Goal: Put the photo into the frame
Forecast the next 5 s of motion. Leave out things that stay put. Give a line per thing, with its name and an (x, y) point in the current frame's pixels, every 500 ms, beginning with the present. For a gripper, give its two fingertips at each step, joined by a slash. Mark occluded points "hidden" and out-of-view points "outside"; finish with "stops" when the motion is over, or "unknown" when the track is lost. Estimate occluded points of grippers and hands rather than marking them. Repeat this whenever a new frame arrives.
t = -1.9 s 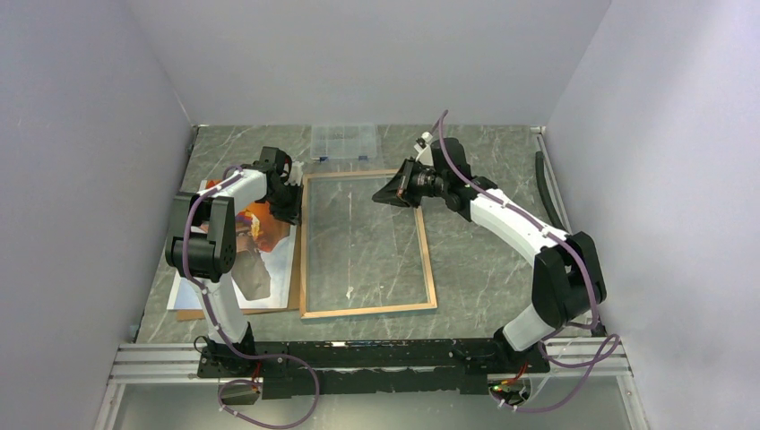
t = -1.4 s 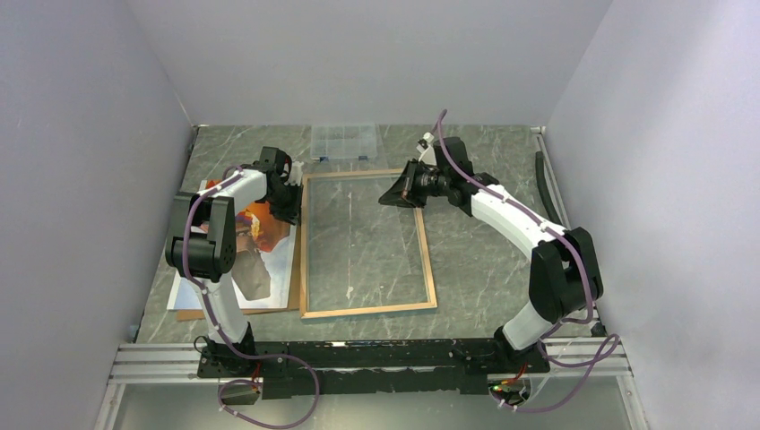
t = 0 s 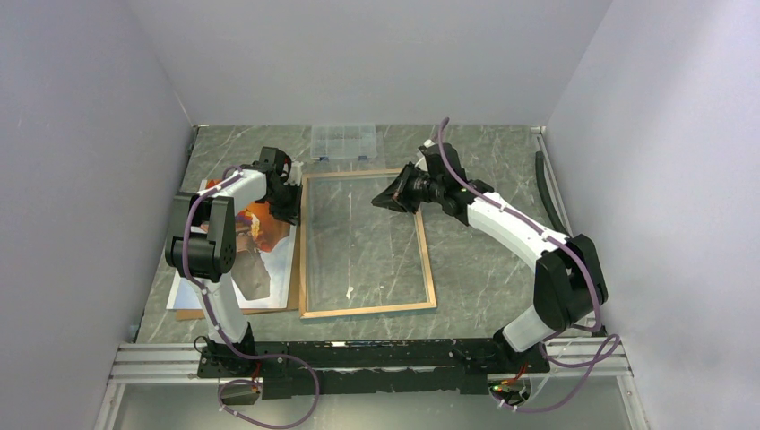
robot's right gripper: (373, 202)/(373, 202) (368, 198)/(368, 198) (369, 200)/(369, 200) (385, 205)/(385, 205) (391, 211)/(391, 212) (386, 215)/(391, 219) (379, 217)/(398, 226) (383, 222)/(408, 230) (384, 225)/(412, 233) (387, 222)/(416, 229) (389, 222)/(418, 229)

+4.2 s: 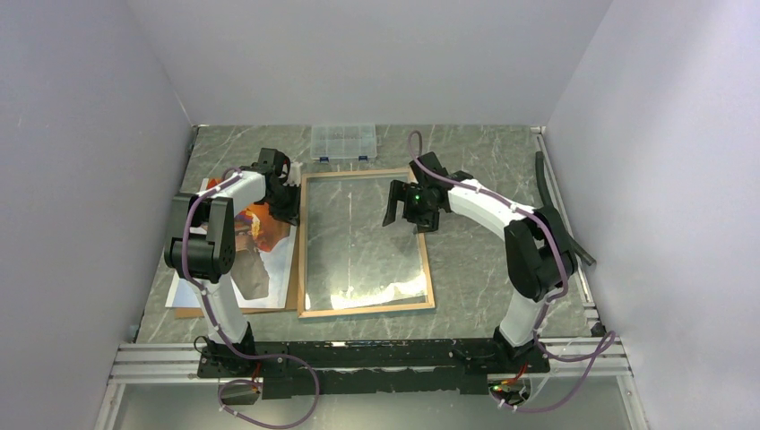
wooden picture frame: (363, 241) (363, 241) (363, 241) (363, 241) (374, 241) (388, 241) stops
clear glazing sheet: (363, 241) (363, 241) (363, 241) (363, 241) (374, 241) (388, 241) stops
robot's left gripper: (298, 224)/(300, 224) (298, 224)/(300, 224) (298, 224)/(300, 224) (299, 224)/(300, 225) (304, 225)/(305, 225) (328, 225)/(329, 226) (249, 195)/(278, 195) (167, 240)/(186, 236) (167, 247)/(177, 245) (177, 240)/(186, 239) (185, 239)/(193, 239)
robot's right gripper: (385, 224)/(414, 231) (388, 222)/(417, 229) (390, 221)/(419, 228) (393, 219)/(422, 227) (406, 215)/(435, 226) (412, 212)/(439, 224) (343, 208)/(376, 211) (284, 199)/(317, 199) (285, 219)/(318, 216) (285, 231)/(316, 229) (282, 219)/(311, 222)

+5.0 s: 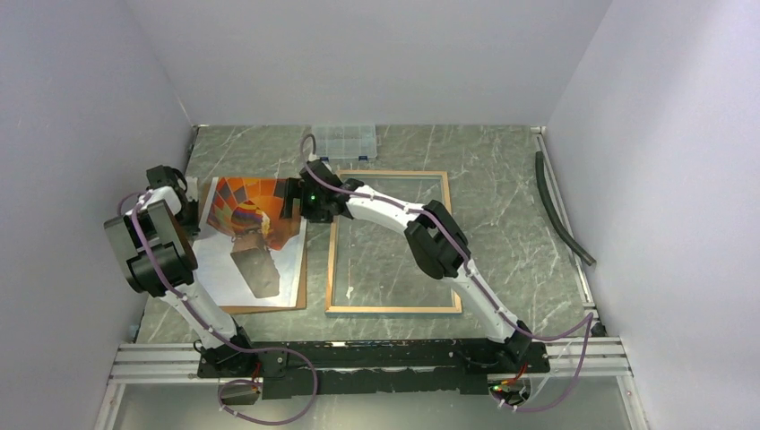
hot-air balloon photo: (247, 241) (248, 240) (248, 240) (248, 239) (248, 239) (247, 238) (248, 236) (270, 230) (306, 215) (426, 222) (449, 219)
robot's left gripper: (186, 239)/(193, 239) (187, 239)/(194, 239) (187, 239)/(193, 239) (188, 239)/(193, 239) (189, 239)/(193, 239) (190, 239)/(193, 239) (190, 239)/(193, 239) (190, 237)/(197, 237) (168, 221)/(201, 217) (189, 219)/(220, 217) (199, 221)/(230, 221)
robot's right gripper: (283, 216)/(312, 220) (290, 203)/(314, 208) (297, 203)/(308, 205) (303, 204)/(309, 205) (300, 206)/(306, 207) (297, 206)/(304, 206) (281, 206)/(292, 206) (291, 203)/(292, 203) (331, 177)/(332, 177) (461, 181)/(462, 181) (415, 181)/(415, 181)

